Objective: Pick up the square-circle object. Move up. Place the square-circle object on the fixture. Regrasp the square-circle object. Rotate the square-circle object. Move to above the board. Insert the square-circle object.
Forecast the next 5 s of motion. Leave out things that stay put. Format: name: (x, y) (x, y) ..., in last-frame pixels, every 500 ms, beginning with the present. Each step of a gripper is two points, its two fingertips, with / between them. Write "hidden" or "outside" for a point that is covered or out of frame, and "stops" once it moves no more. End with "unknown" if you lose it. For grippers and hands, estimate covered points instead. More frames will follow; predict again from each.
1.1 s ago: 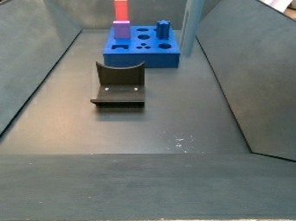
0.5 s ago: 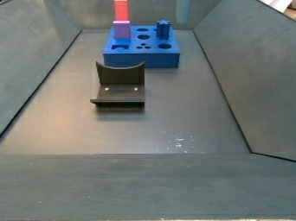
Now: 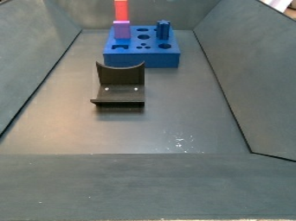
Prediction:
light blue square-circle peg: hidden hidden hidden hidden (160, 2) (160, 7) (161, 11) (162, 12) stops

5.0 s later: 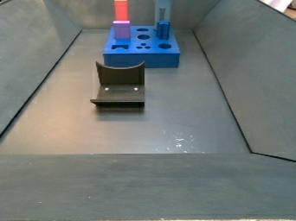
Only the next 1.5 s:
gripper: outside outside outside (176, 4)/(177, 7)

